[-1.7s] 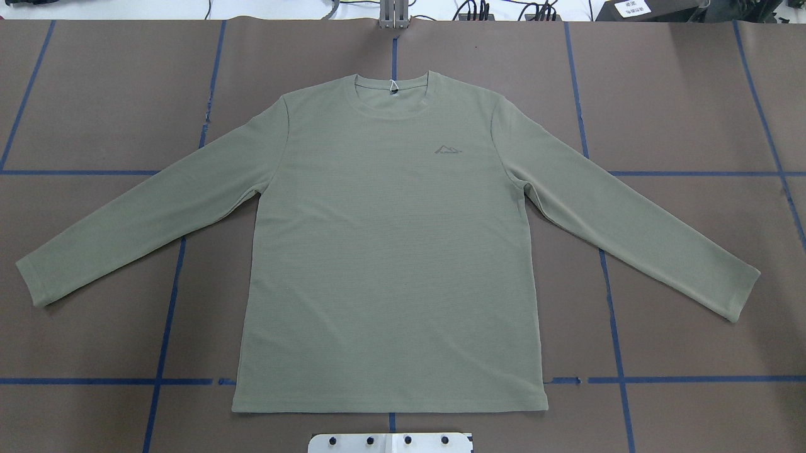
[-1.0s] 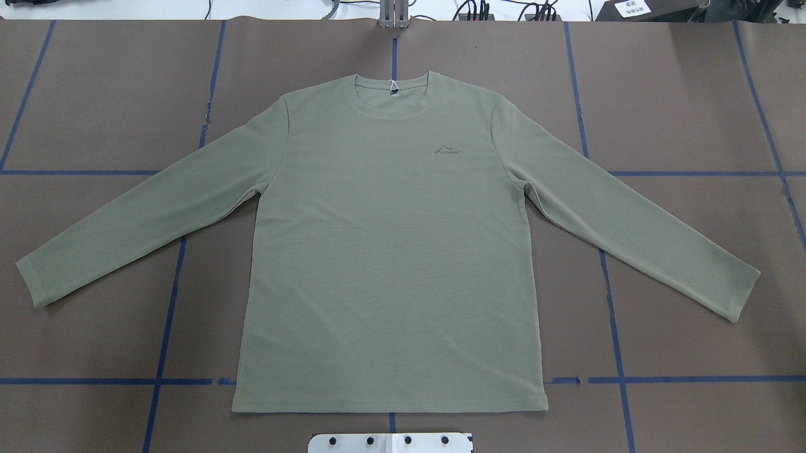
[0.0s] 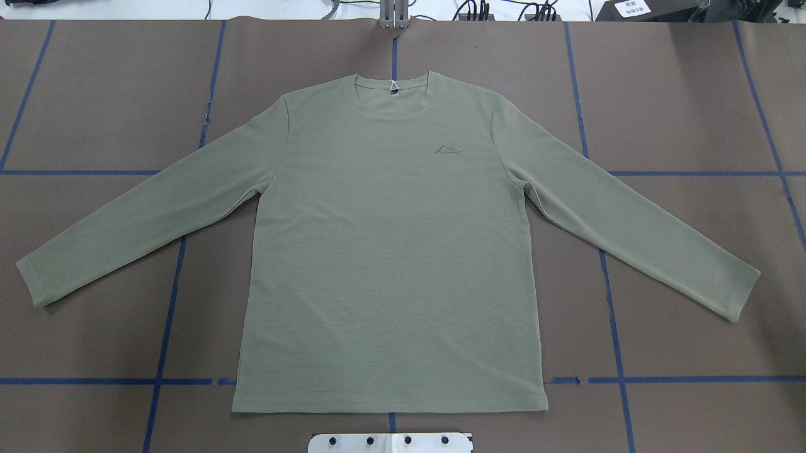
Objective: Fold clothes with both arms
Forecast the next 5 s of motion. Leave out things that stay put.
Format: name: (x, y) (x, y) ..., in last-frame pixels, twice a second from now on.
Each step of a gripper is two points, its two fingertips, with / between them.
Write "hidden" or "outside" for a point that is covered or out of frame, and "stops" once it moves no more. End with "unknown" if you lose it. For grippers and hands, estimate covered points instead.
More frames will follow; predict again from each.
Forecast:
green long-sleeve shirt: (390, 247) (390, 247) (390, 247) (390, 247) (390, 247) (390, 247) (390, 247) (390, 247) (388, 246) (381, 244) (373, 243)
robot's right gripper: outside (781, 203)/outside (752, 247)/(784, 242) (734, 263)/(763, 258) (733, 270)/(760, 264) (733, 275)/(758, 270) (735, 276)/(752, 272) (738, 269)/(738, 269) (724, 252)/(725, 252) (670, 199)/(671, 198) (544, 132)/(546, 132)

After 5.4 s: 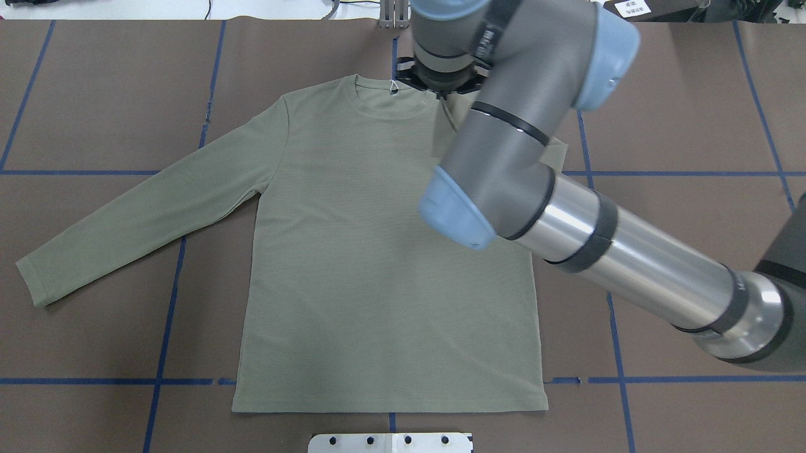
robot's left gripper: outside outside outside outside outside outside outside outside outside/(17, 275) (9, 280)/(43, 308) (18, 287)/(44, 309)
robot's right gripper: (440, 93)/(441, 94) (334, 100)/(336, 100) (290, 154)/(291, 154) (286, 147)/(287, 148) (266, 131)/(296, 138) (268, 102)/(320, 112) (405, 72)/(458, 73) (605, 85)/(654, 73) (693, 120)/(741, 106) (700, 124)/(748, 111) (703, 127)/(751, 114)

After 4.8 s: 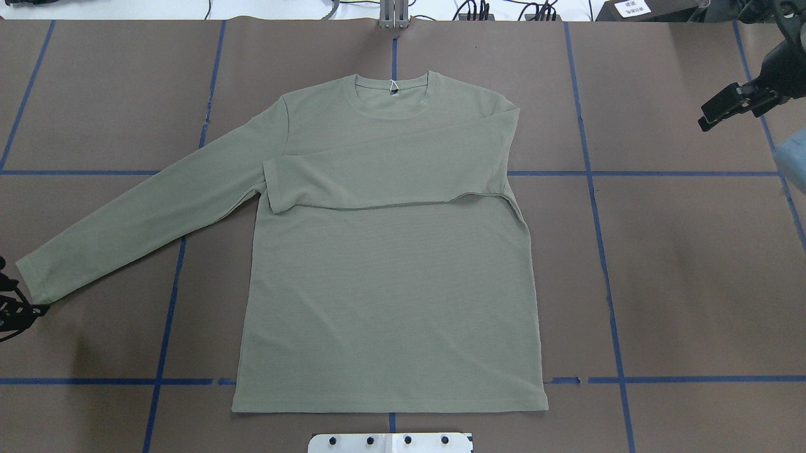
green long-sleeve shirt: (359, 247) (359, 247) (359, 247) (364, 246) (371, 245) (378, 243) (386, 244) (391, 248) stops
robot's left gripper: (14, 285)/(45, 310) (24, 291)/(45, 308) (32, 295)/(47, 308) (46, 299)/(46, 299) (85, 233)/(86, 233) (156, 121)/(156, 121) (283, 51)/(284, 51) (410, 109)/(411, 109) (466, 183)/(466, 183) (477, 194)/(496, 203) (420, 172)/(462, 189)
robot's right gripper: (702, 127)/(750, 113) (703, 127)/(752, 114) (704, 127)/(752, 114) (704, 128)/(752, 115) (707, 133)/(755, 120) (709, 135)/(757, 121) (710, 133)/(758, 119) (714, 130)/(763, 117) (716, 129)/(765, 116) (713, 127)/(763, 113) (661, 127)/(707, 110)

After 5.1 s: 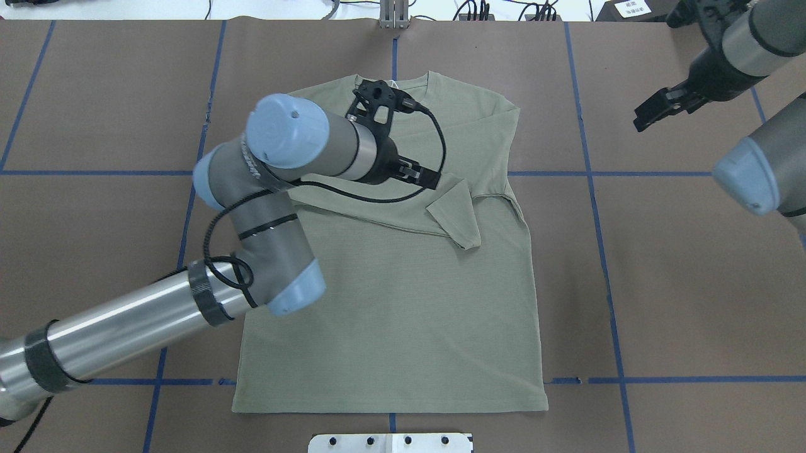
robot's left gripper: (394, 162)/(435, 179) (268, 117)/(307, 138) (179, 101)/(213, 128) stops
robot's right gripper: (638, 127)/(684, 110) (528, 147)/(577, 136) (443, 175)/(489, 166) (410, 193)/(447, 185) (418, 203)/(447, 196) (425, 207)/(449, 201) (426, 210)/(445, 205) (438, 206)/(438, 206) (469, 205)/(469, 205) (508, 198)/(508, 198) (517, 184)/(517, 184)

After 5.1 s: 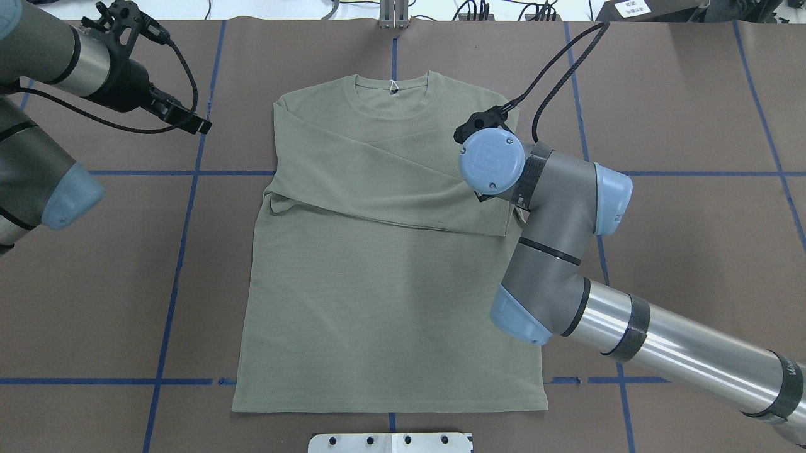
robot's left gripper: (174, 103)/(208, 128) (179, 105)/(214, 127) (178, 169)/(219, 181) (180, 265)/(220, 262) (222, 360)/(252, 346) (224, 399)/(255, 386) (230, 408)/(258, 397) (247, 402)/(248, 402) (253, 401)/(255, 401) stops
robot's right gripper: (514, 182)/(515, 182) (479, 191)/(514, 178) (482, 236)/(533, 237) (510, 316)/(558, 330) (523, 340)/(570, 359) (521, 340)/(568, 359) (521, 340)/(568, 360) (521, 341)/(568, 361) (525, 365)/(567, 387) (517, 381)/(552, 400) (517, 382)/(554, 402)

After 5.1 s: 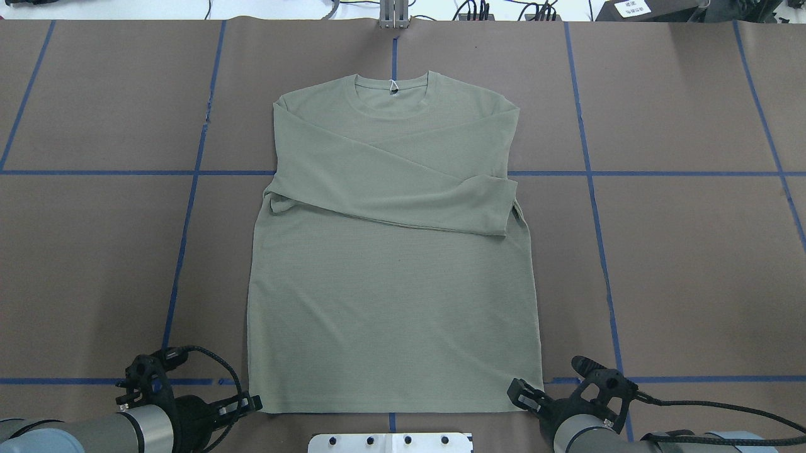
green long-sleeve shirt: (393, 249) (393, 249) (393, 249) (394, 265) (393, 267) (390, 229) (389, 210) (386, 203) (388, 198) stops
robot's left gripper: (258, 402)/(260, 401) (258, 401)/(259, 400) (258, 400)/(259, 400) (258, 405)/(259, 404) (219, 417)/(221, 416) (253, 271)/(254, 271) (228, 155)/(229, 155) (241, 128)/(242, 128) (250, 120)/(252, 120) (253, 120)/(254, 120) (250, 123)/(274, 123)
robot's right gripper: (519, 383)/(555, 403) (523, 390)/(553, 406) (527, 393)/(534, 397) (542, 383)/(544, 384) (575, 372)/(578, 373) (541, 258)/(543, 259) (521, 180)/(524, 181) (503, 141)/(505, 141) (499, 116)/(501, 117) (509, 109)/(511, 110) (500, 110)/(519, 114)

